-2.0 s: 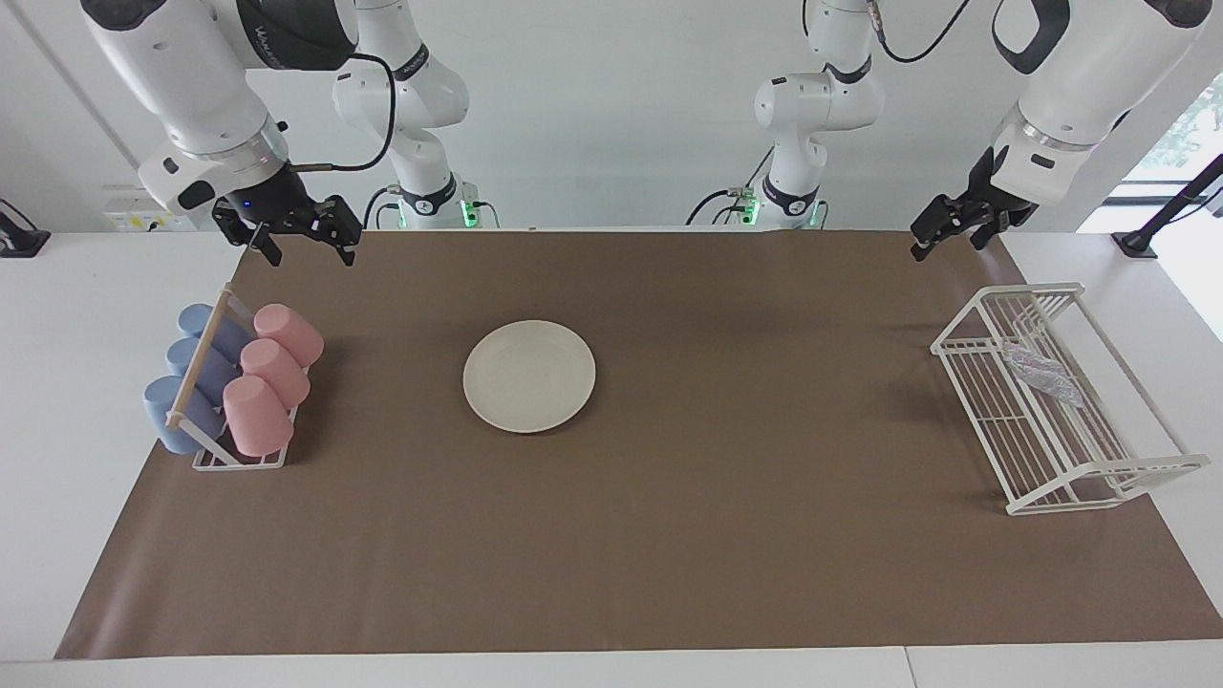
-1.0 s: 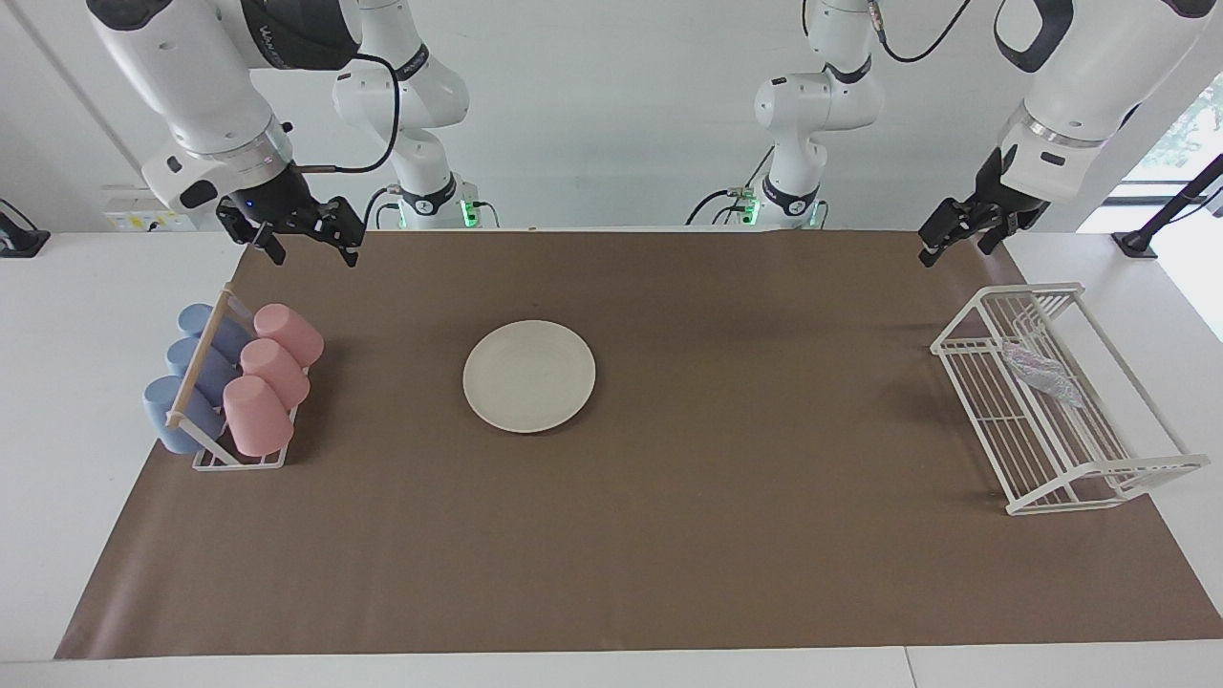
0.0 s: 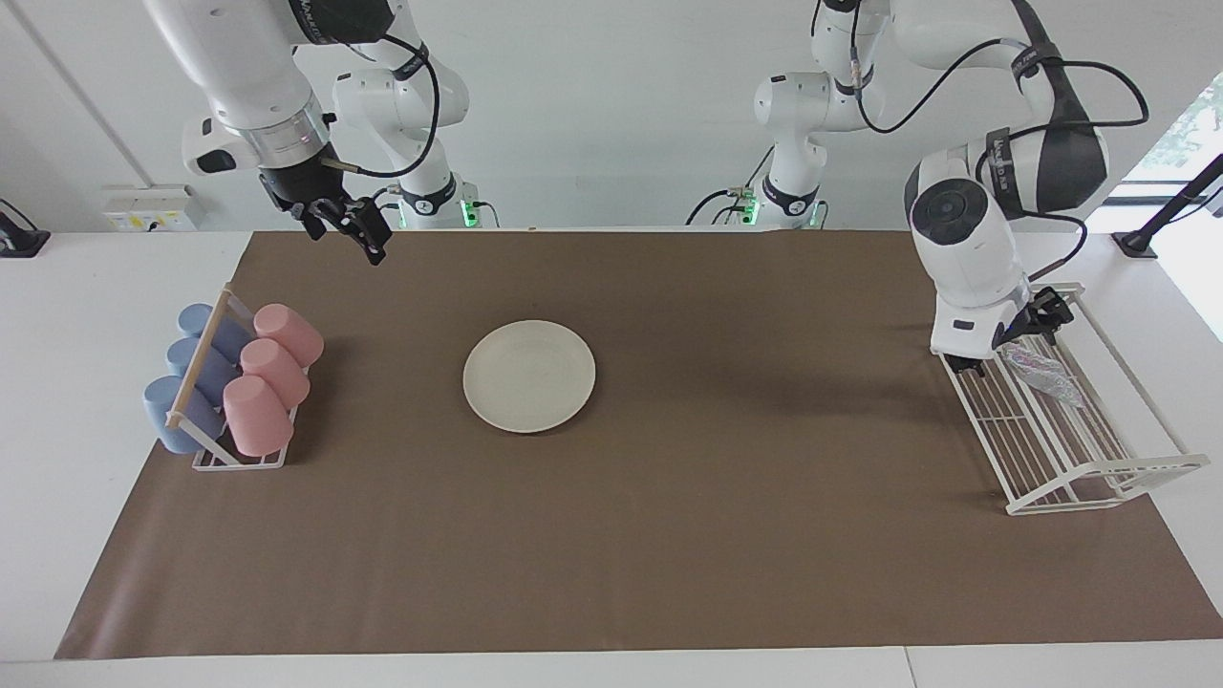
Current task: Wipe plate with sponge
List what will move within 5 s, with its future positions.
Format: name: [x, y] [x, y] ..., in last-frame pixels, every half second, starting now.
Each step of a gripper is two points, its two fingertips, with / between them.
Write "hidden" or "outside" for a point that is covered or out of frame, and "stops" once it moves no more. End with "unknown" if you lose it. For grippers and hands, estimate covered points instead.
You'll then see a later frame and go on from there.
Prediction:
silver mesh sponge: [1043, 375] [1043, 375] [1043, 375] [1047, 376] [1028, 365] [952, 328] [864, 303] [779, 282] [719, 280] [697, 281] [694, 281]
robot's left gripper: [986, 372]/[1050, 342] [1000, 390]/[1061, 361] [1000, 389]/[1055, 361] [1018, 381]/[1046, 365] [1063, 357]/[1067, 354] [969, 320]/[972, 318] [872, 299]/[874, 298] [785, 269]/[787, 270] [732, 274]/[732, 276] [708, 276]/[708, 277] [708, 275]/[708, 277]
robot's right gripper: [324, 236]/[379, 260] [399, 217]/[434, 253] [454, 232]/[484, 268] [481, 233]/[512, 268] [496, 225]/[530, 259] [504, 234]/[535, 266] [588, 256]/[615, 293] [611, 258]/[634, 298] [639, 256]/[654, 297] [662, 239]/[679, 278] [669, 254]/[684, 292]

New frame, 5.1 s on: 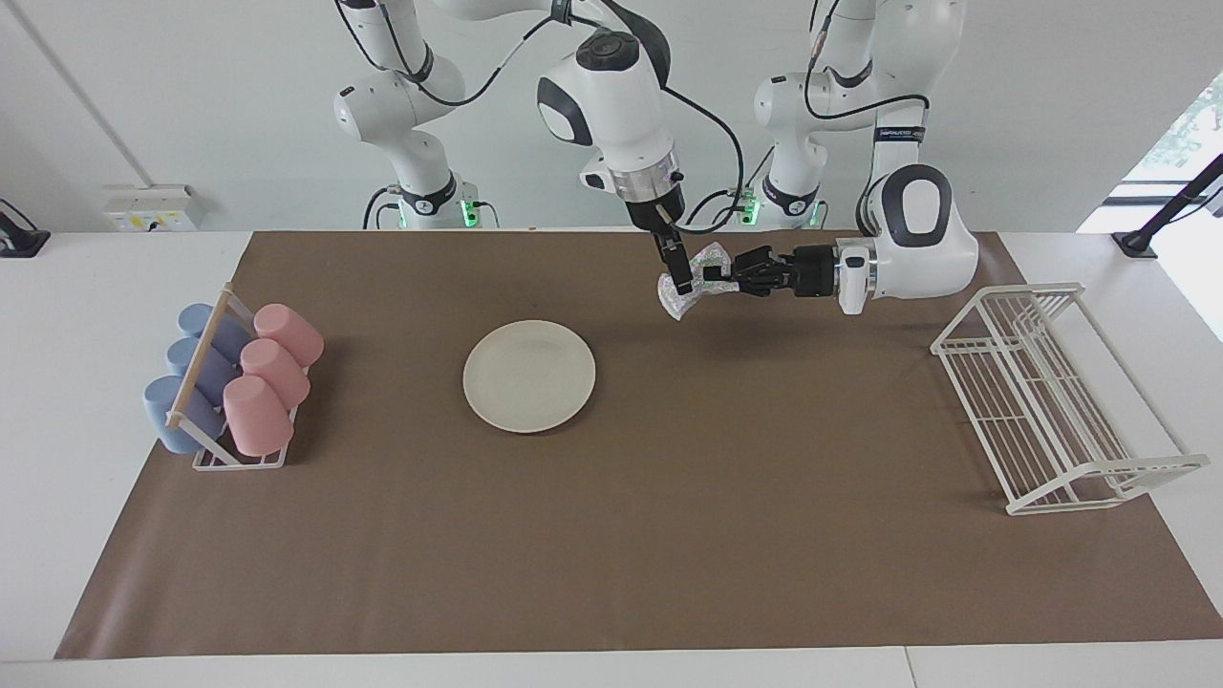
silver mesh sponge: [694, 281] [694, 278] [694, 277] [696, 275] [693, 279] [657, 303] [590, 338] [563, 350] [538, 362] [517, 371] [537, 361]
robot's left gripper: [708, 275]/[708, 276] [707, 273]/[707, 274] [708, 271]/[708, 273] [707, 270]/[708, 272] [707, 265]/[708, 271] [717, 251]/[719, 277] [720, 255]/[727, 280] [736, 270]/[755, 294] [760, 283]/[784, 301] stops
robot's right gripper: [670, 256]/[686, 293] [669, 261]/[684, 298] [679, 262]/[695, 297] [689, 279]/[694, 289] [690, 284]/[691, 288] [650, 312]/[652, 316] [578, 348]/[580, 352] [559, 355]/[561, 359] [522, 372]/[525, 375] [505, 378]/[508, 381] [552, 359]/[554, 362]

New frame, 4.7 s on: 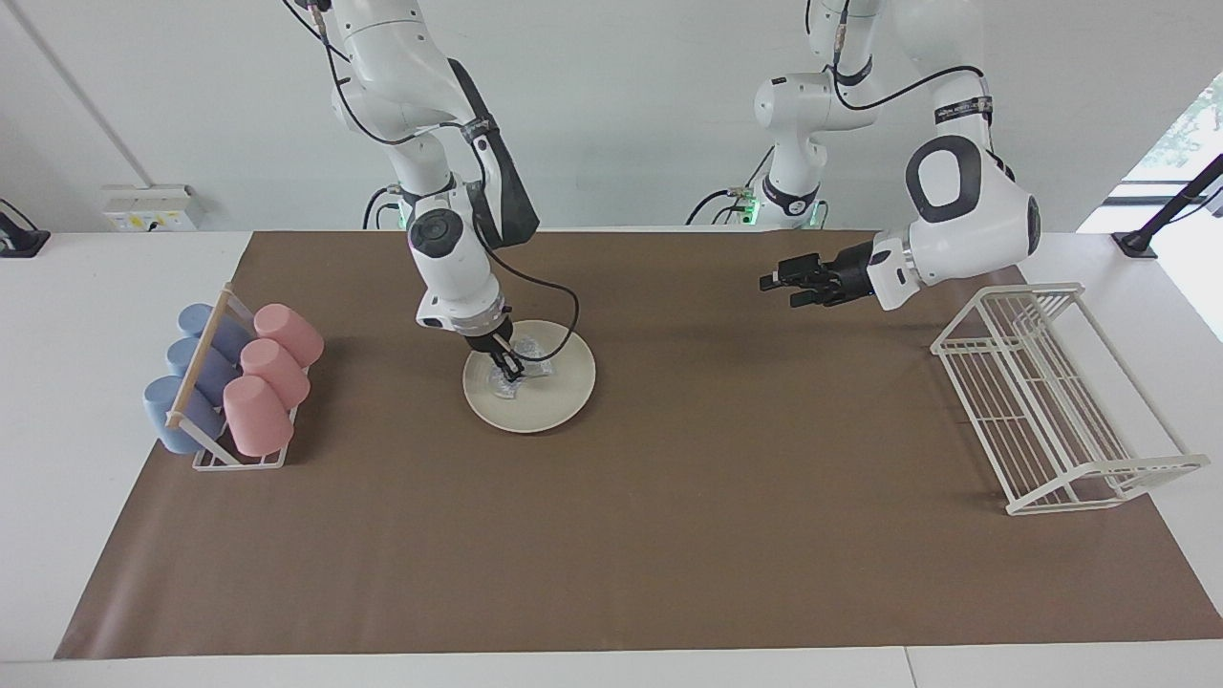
silver mesh sponge: [520, 369] [545, 358] [521, 368] [511, 374] [546, 358] [585, 338] [630, 310] [660, 291] stops
robot's left gripper: [764, 286]/[791, 301] [766, 285]/[794, 302] [766, 286]/[794, 302] [766, 286]/[794, 302] [767, 287]/[795, 303] [768, 288]/[797, 303] [759, 283]/[782, 304] [742, 256]/[750, 288] [698, 256]/[708, 288] [680, 269]/[688, 289] [681, 279]/[681, 281]
robot's right gripper: [512, 375]/[515, 379] [553, 358]/[556, 362] [510, 378]/[513, 381] [493, 383]/[497, 386] [557, 357]/[560, 360] [568, 354]/[570, 358] [621, 307]/[623, 312] [658, 293]/[660, 297] stops

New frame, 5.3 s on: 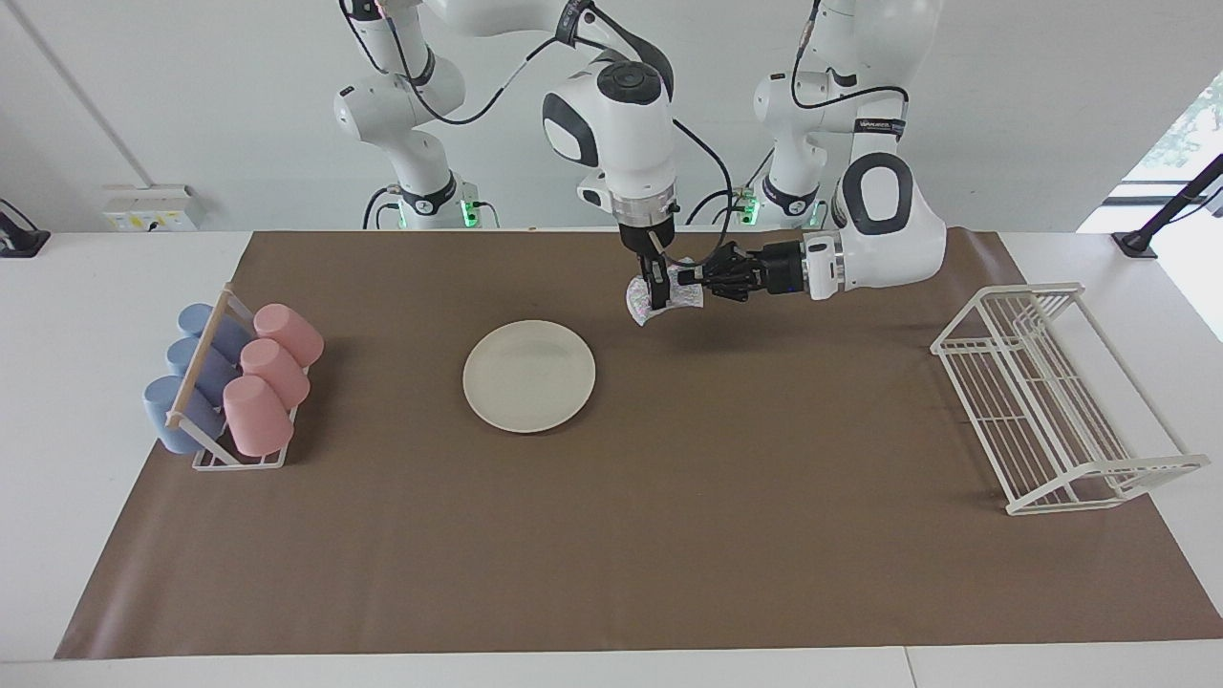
silver mesh sponge: [663, 292] [669, 293] [677, 303] [702, 317] [723, 321] [783, 313] [867, 296] [958, 293] [1057, 343] [1057, 375] [1053, 386]
robot's left gripper: [682, 280]/[682, 281] [683, 281]/[684, 282] [692, 294]/[693, 295] [712, 303]/[714, 304] [725, 304]/[727, 304] [786, 293]/[789, 293] [858, 278]/[861, 277] [941, 278]/[944, 277] [1031, 331]/[1034, 329] [1048, 371]/[1051, 370] [1034, 380]/[1043, 376]
robot's right gripper: [653, 287]/[659, 308] [597, 280]/[622, 319] [414, 255]/[464, 283] [367, 224]/[428, 236] [283, 240]/[348, 235] stops

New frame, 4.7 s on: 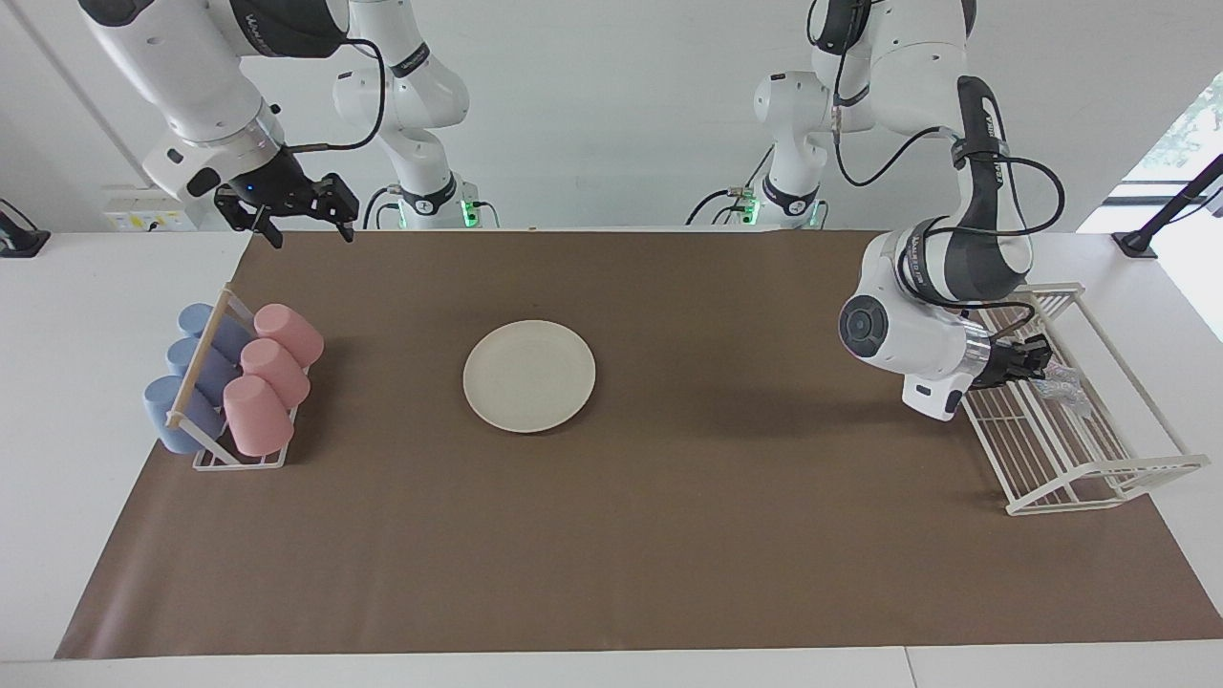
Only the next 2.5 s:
robot's left gripper: [1038, 374]/[1041, 372] [1026, 384]/[1053, 373] [994, 391]/[1057, 364] [968, 357]/[1030, 325] [955, 265]/[1010, 242] [921, 250]/[973, 236]

